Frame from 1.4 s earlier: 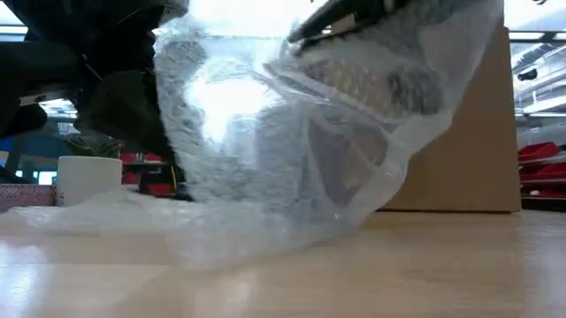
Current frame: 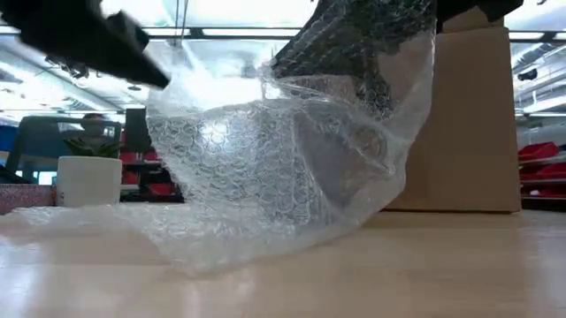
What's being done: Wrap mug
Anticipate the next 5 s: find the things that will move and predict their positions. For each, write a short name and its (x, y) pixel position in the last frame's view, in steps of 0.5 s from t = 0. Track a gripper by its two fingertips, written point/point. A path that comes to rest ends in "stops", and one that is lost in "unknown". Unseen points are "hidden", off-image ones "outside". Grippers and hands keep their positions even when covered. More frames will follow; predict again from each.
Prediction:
clear bubble wrap sheet: (281, 146) (282, 146) (284, 146) (285, 145) (289, 141) (294, 134) (294, 133) (292, 135) (289, 145) (297, 139) (293, 137)
left gripper: (165, 87)/(169, 80) (178, 90)/(183, 80) (190, 94)/(198, 80) (203, 95)/(211, 80) (214, 89)/(219, 81) (215, 86)/(221, 77) (216, 84)/(221, 74) (218, 66)/(224, 57) (227, 6)/(233, 0) (236, 0)/(242, 0) (243, 0)/(248, 0)
right gripper: (273, 60)/(274, 73) (274, 55)/(276, 68) (275, 50)/(277, 63) (274, 43)/(278, 56) (272, 33)/(276, 47) outside outside (442, 64)/(449, 84) (372, 74)/(380, 87) (369, 50)/(376, 61) (396, 23)/(401, 30)

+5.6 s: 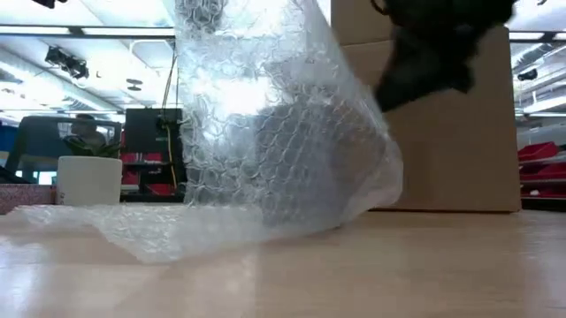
clear bubble wrap sheet: (261, 140) (255, 135) (249, 133) (253, 133) (259, 133) (265, 135) (271, 139) (276, 148) (279, 155) stops
left gripper: outside (243, 0)/(248, 0) (247, 0)/(251, 0) (255, 13)/(259, 12) (264, 35)/(268, 31) (272, 57)/(277, 53) (280, 80)/(285, 75) (287, 105)/(292, 101) (289, 126)/(294, 121) (290, 127)/(295, 122) (296, 116)/(301, 110)
right gripper: (373, 99)/(380, 112) (341, 77)/(348, 92) (318, 76)/(326, 90) (305, 62)/(314, 81) (306, 41)/(316, 69) (311, 41)/(329, 71) (317, 46)/(344, 76) (327, 62)/(359, 89) (338, 79)/(376, 106) (327, 60)/(358, 88) (308, 50)/(316, 65)

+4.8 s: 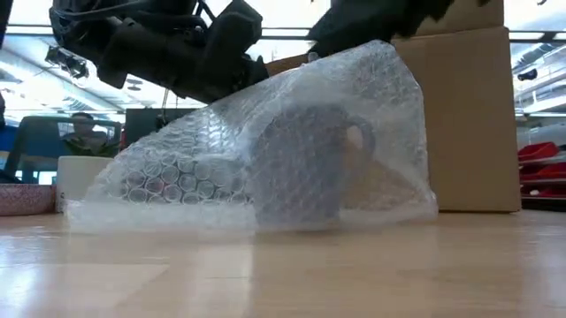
clear bubble wrap sheet: (279, 154) (279, 155) (276, 161) (277, 163) (283, 162) (292, 158) (270, 163) (248, 170) (248, 173) stops
blue-gray mug: (303, 165) (303, 165) (303, 165) (307, 164) (315, 161) (331, 153) (310, 154) (306, 162) (309, 161) stops
left gripper: (293, 126)/(298, 121) (301, 101)/(305, 95) (291, 77)/(296, 69) (240, 14)/(245, 13) (215, 42)/(222, 39) (197, 72)/(203, 64) (206, 152)/(212, 145) (237, 215)/(245, 210) (214, 146)/(221, 140) (193, 107)/(200, 99) (178, 111)/(185, 104)
right gripper: (307, 38)/(311, 55) (311, 69)/(323, 80) (311, 97)/(323, 105) (316, 109)/(328, 115) (322, 112)/(334, 118) (330, 117)/(343, 122) (301, 118)/(314, 123) (279, 125)/(292, 128) (284, 127)/(297, 130) (286, 117)/(300, 121) (267, 80)/(278, 84)

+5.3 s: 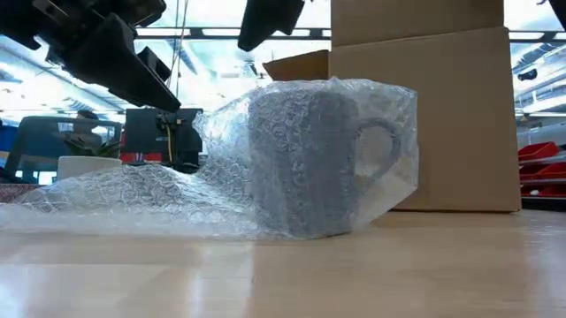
clear bubble wrap sheet: (248, 175) (248, 175) (248, 176) (248, 176) (244, 178) (237, 184) (233, 186) stops
blue-gray mug: (311, 160) (311, 160) (313, 160) (313, 160) (321, 159) (326, 159) stops
left gripper: (174, 112)/(180, 105) (173, 114)/(180, 107) (175, 114)/(181, 107) (177, 116)/(183, 109) (222, 151)/(230, 143) (256, 173)/(266, 164) (244, 167)/(254, 157) (205, 148)/(216, 140) (113, 129)/(123, 125) (64, 210)/(76, 207) (102, 203)/(114, 199)
right gripper: (240, 47)/(248, 51) (272, 87)/(283, 90) (287, 126)/(302, 129) (299, 90)/(311, 94) (312, 117)/(325, 119) (310, 115)/(324, 118) (312, 110)/(327, 114) (323, 117)/(338, 120) (310, 104)/(325, 108) outside outside

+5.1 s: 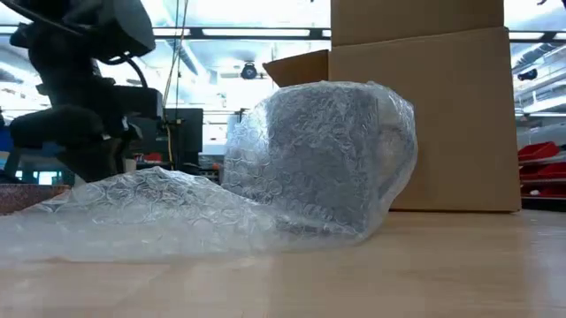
clear bubble wrap sheet: (232, 186) (232, 186) (232, 186) (231, 186) (228, 184) (199, 168) (193, 163) (187, 154) (181, 145) (177, 141) (174, 139)
left gripper: (110, 201)/(122, 198) (75, 206)/(102, 203) (104, 194)/(124, 190) (104, 198)/(124, 193) (165, 181)/(174, 173) (189, 83)/(197, 79) (164, 58)/(171, 51) (171, 34)/(178, 30) (178, 10)/(185, 9) outside outside
right gripper: outside outside outside outside (170, 14)/(184, 12) (272, 12)/(280, 11) (228, 53)/(238, 62) (223, 34)/(240, 59) (219, 15)/(243, 56) (217, 13)/(252, 60) (219, 26)/(263, 69)

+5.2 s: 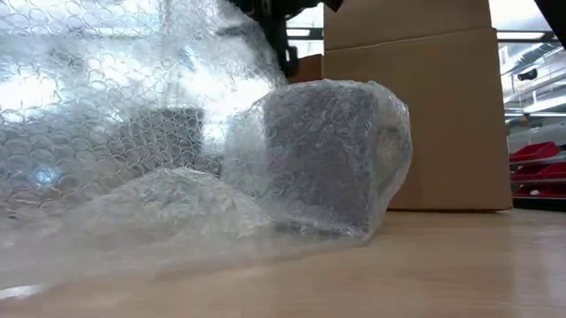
clear bubble wrap sheet: (172, 138) (172, 138) (172, 139) (172, 140) (172, 140) (172, 139) (173, 140) (174, 143) (175, 145) (185, 155) (198, 167)
left gripper: outside outside outside (96, 55)/(114, 51) (122, 27)/(135, 23) outside outside outside (178, 48)/(210, 34) (179, 83)/(206, 73) (180, 127)/(202, 122)
right gripper: (219, 32)/(267, 72) (211, 25)/(266, 75) (194, 25)/(256, 68) (190, 11)/(249, 47) outside outside outside outside outside outside outside

